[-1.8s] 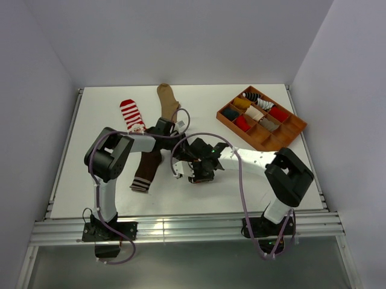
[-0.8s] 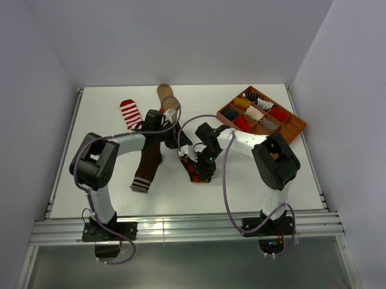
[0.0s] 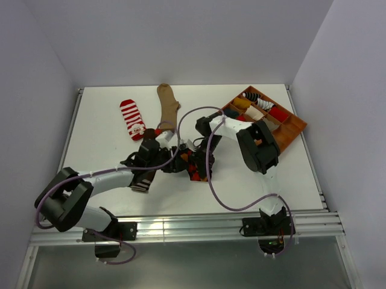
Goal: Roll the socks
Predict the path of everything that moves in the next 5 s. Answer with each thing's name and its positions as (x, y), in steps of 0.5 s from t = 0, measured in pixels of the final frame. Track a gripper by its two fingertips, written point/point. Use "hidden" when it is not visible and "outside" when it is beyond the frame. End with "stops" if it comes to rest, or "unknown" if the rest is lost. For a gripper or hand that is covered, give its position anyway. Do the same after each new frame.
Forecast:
black, red and orange argyle sock: (197, 166) (201, 167) (202, 167) (203, 166) (204, 166) (204, 165) (204, 165) (204, 165) (206, 164) stops
robot's left gripper: (181, 165)/(188, 166) (193, 166)/(202, 170) (197, 169)/(204, 174) (199, 172)/(204, 175) (200, 173)/(203, 175) (201, 172)/(204, 173) stops
robot's right gripper: (202, 178)/(203, 177) (204, 179)/(205, 178) (204, 178)/(205, 177) (205, 177)/(206, 177) (206, 177)/(207, 177) (206, 166)/(209, 165) (204, 158)/(208, 156) (201, 166)/(203, 164) (208, 164)/(208, 164) (212, 162)/(212, 162) (213, 161)/(213, 161)

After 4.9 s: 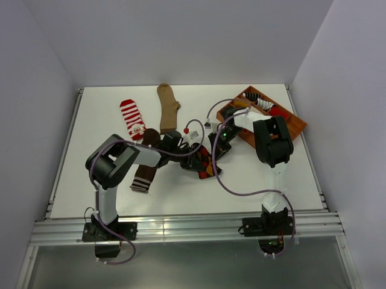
black, red and orange argyle sock: (207, 163) (206, 163) (204, 165) (202, 166) (201, 166) (201, 166) (200, 166) (199, 166) (199, 169) (200, 174) (200, 174)
robot's left gripper: (203, 172)/(204, 172) (202, 172)/(204, 172) (199, 176)/(200, 175) (197, 179)/(199, 178) (197, 180)/(198, 179) (196, 180)/(198, 179) (192, 175)/(195, 174) (187, 164)/(190, 163) (190, 159)/(193, 157) (182, 139)/(186, 137) (159, 126)/(163, 124)
robot's right gripper: (213, 161)/(213, 161) (217, 147)/(221, 144) (219, 166)/(221, 156) (213, 183)/(211, 166) (207, 188)/(203, 173) (205, 183)/(203, 176) (202, 181)/(200, 175) (201, 180)/(200, 175) (201, 180)/(199, 175) (204, 185)/(203, 182) (203, 184)/(203, 181)

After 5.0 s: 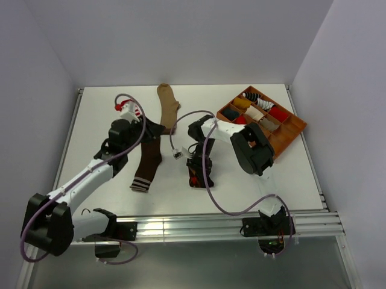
robot's left gripper: (160, 128)/(165, 127) (187, 163)/(194, 165) (195, 173)/(202, 177) (196, 175)/(200, 178) (196, 175)/(199, 177) (195, 173)/(197, 174) (195, 171)/(197, 171) (194, 170)/(196, 170) (194, 170)/(195, 170) (193, 169)/(194, 169) (188, 166)/(192, 166)
robot's right gripper: (203, 184)/(203, 181) (203, 182)/(204, 180) (203, 181)/(204, 179) (203, 181)/(204, 179) (202, 180)/(205, 178) (205, 165)/(208, 163) (215, 159)/(219, 153) (210, 177)/(212, 163) (202, 184)/(200, 170) (198, 174)/(197, 169) (199, 175)/(198, 171)

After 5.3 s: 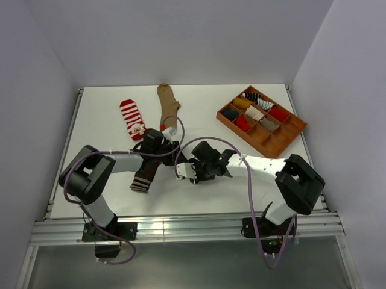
black, red and orange argyle sock: (198, 170) (199, 172) (203, 176) (206, 181) (207, 181) (208, 181) (210, 179) (211, 178) (212, 176) stops
robot's left gripper: (184, 163)/(188, 162) (176, 166)/(179, 166) (181, 171)/(186, 173) (194, 172)/(201, 177) (199, 178)/(206, 183) (205, 181)/(205, 181) (206, 179)/(206, 179) (207, 177)/(207, 177) stops
robot's right gripper: (202, 178)/(201, 173) (202, 176)/(201, 173) (206, 181)/(206, 179) (208, 185)/(208, 183) (208, 185)/(208, 183) (209, 184)/(210, 183) (209, 181)/(212, 177) (210, 178)/(213, 174) (211, 175)/(213, 171) (214, 168)/(217, 165) (224, 156)/(227, 152)

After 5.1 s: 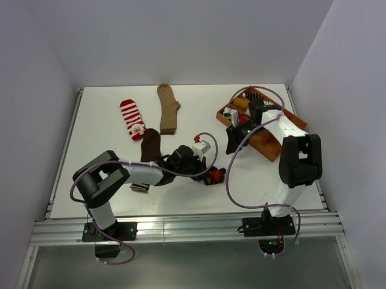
black, red and orange argyle sock: (214, 176) (216, 176) (218, 175) (218, 175) hidden hidden hidden hidden hidden (213, 168) (215, 161)
robot's left gripper: (210, 175)/(210, 175) (212, 175)/(212, 175) (213, 174)/(213, 174) (213, 174)/(213, 174) (213, 174)/(213, 174) (213, 173)/(213, 173) (212, 171)/(212, 171) (211, 169)/(211, 169) (211, 169)/(211, 169) (206, 163)/(207, 163) (200, 146)/(201, 145)
robot's right gripper: (226, 153)/(229, 149) (237, 156)/(242, 148) (228, 176)/(232, 163) (223, 181)/(224, 167) (221, 183)/(221, 169) (220, 181)/(219, 168) (218, 179)/(217, 168) (218, 177)/(217, 168) (218, 177)/(217, 169) (214, 174)/(214, 166) (216, 169)/(217, 162)

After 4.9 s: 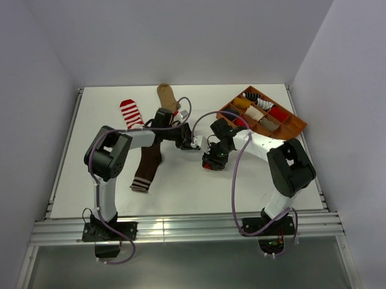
black, red and orange argyle sock: (213, 163) (222, 151) (238, 128) (254, 123) (257, 129) (258, 132) stops
robot's left gripper: (200, 149)/(202, 147) (200, 139)/(201, 138) (198, 141)/(199, 140) (196, 141)/(197, 140) (196, 142)/(197, 141) (196, 142)/(197, 141) (196, 143)/(197, 142) (195, 143)/(196, 142) (191, 142)/(192, 140) stops
robot's right gripper: (215, 169)/(216, 162) (222, 157)/(225, 151) (239, 128)/(244, 123) (262, 126)/(268, 122) (260, 132)/(266, 127) (257, 133)/(262, 128) (255, 137)/(260, 132) (255, 140)/(260, 136) stops

